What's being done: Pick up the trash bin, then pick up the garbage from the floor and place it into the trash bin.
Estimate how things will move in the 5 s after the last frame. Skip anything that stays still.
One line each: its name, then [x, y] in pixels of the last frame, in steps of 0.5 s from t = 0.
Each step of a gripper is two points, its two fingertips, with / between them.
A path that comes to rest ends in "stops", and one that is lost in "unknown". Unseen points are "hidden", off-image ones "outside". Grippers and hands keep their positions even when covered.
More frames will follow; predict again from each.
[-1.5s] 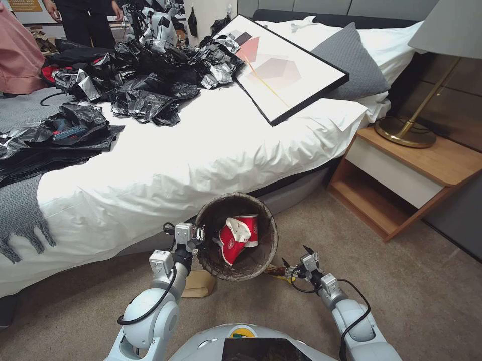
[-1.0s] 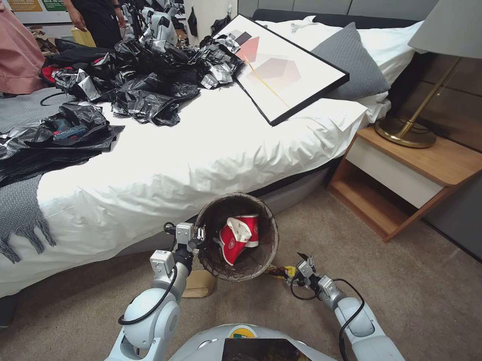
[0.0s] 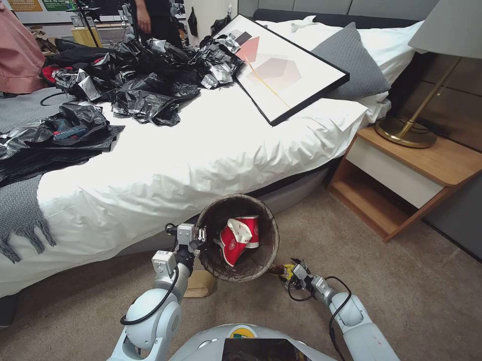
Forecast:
yellow snack wrapper: [282, 273] [283, 263] [285, 253] [287, 243] [277, 219] [267, 194] [242, 210] [233, 222] [229, 227] [230, 235] [224, 247]
robot's right gripper: [291, 260]/[278, 277] [286, 264]/[279, 271] [284, 266]/[284, 266] [291, 255]/[291, 255] [305, 226]/[305, 226] [278, 200]/[278, 200] [242, 225]/[241, 225] [236, 236]/[236, 236] [238, 235]/[233, 239] [246, 230]/[228, 246] [249, 230]/[226, 251]

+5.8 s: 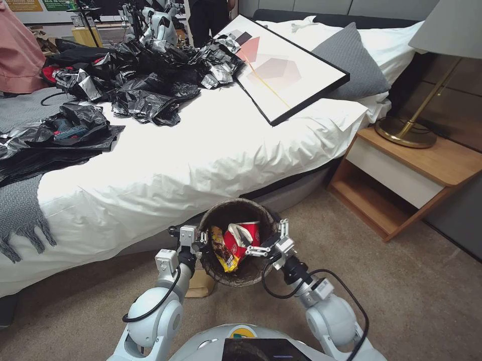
dark round trash bin: [240, 243] [236, 241] [237, 241] [238, 242] [239, 243] [240, 248] stops
yellow snack wrapper: [224, 250] [223, 248] [223, 248] [224, 248] [224, 250] [225, 255] stops
brown paper bag: [191, 284] [191, 284] [191, 284] [192, 283] [196, 282] [203, 280] hidden hidden [269, 283] [277, 286] [296, 292]
robot's right gripper: [257, 218]/[233, 239] [314, 197]/[279, 207] [329, 217]/[296, 221] [327, 217]/[295, 220] [325, 211]/[294, 214] [321, 209]/[290, 212] [321, 207]/[290, 210] [316, 213]/[285, 217] stops

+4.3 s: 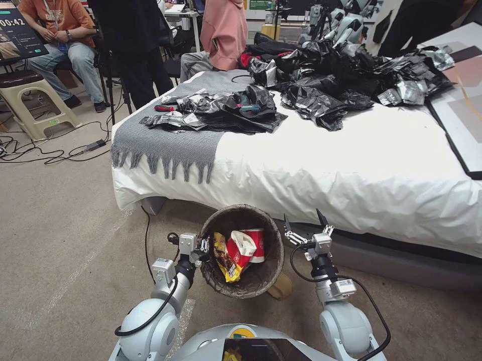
brown paper bag: [270, 283] [288, 290] [307, 296] [310, 298] [310, 298] [310, 298] [310, 298] [310, 297] [310, 295] [310, 293] [308, 275]
robot's right gripper: [316, 210]/[285, 215] [316, 209]/[285, 214] [315, 210]/[285, 215] [317, 219]/[287, 225] [318, 245]/[291, 251] [316, 269]/[292, 276] [316, 276]/[292, 283] [320, 285]/[297, 293] [311, 290]/[300, 294] [307, 289]/[306, 290] [309, 279]/[309, 279]

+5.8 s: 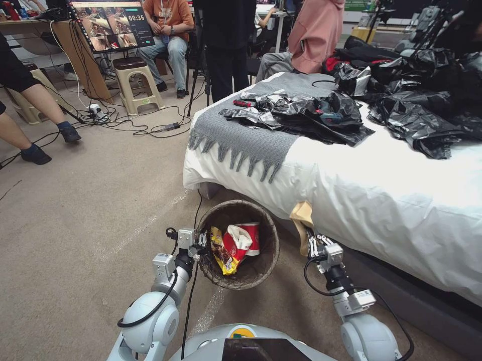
brown paper bag: [304, 228] [282, 228] [261, 228] [255, 233] [246, 245] [240, 253] [237, 253] [234, 253] [231, 252] [229, 251] [226, 250]
robot's right gripper: [306, 224]/[306, 224] [288, 205]/[288, 205] [263, 222]/[263, 223] [257, 226]/[257, 226] [249, 237]/[248, 237] [245, 245]/[241, 247] [253, 243]/[236, 249] [262, 237]/[238, 244] [269, 239]/[244, 243] [284, 228]/[257, 230] [327, 210]/[290, 214]

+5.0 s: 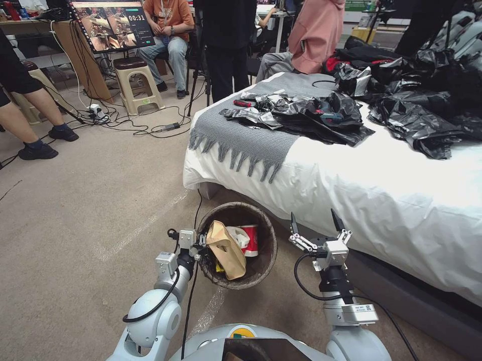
robot's right gripper: [327, 210]/[290, 214] [336, 222]/[300, 223] [336, 222]/[300, 224] [334, 219]/[299, 221] [334, 218]/[298, 220] stops

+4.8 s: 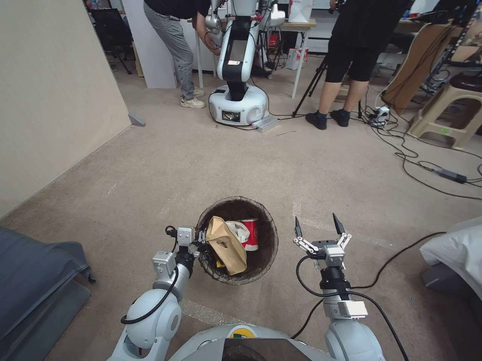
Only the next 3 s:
dark round trash bin: [236, 241] [238, 248] [238, 258] [234, 261] [235, 255] [238, 253] [239, 252]
yellow snack wrapper: [221, 247] [223, 256] [222, 267] [220, 270] [219, 261] hidden hidden
brown paper bag: [227, 245] [229, 253] [229, 263] [226, 264] [226, 254] stops
robot's left gripper: [208, 220]/[208, 220] [211, 222]/[211, 222] [210, 240]/[210, 240] [210, 247]/[210, 247] [205, 250]/[216, 250] [199, 247]/[222, 245] [192, 221]/[218, 222]

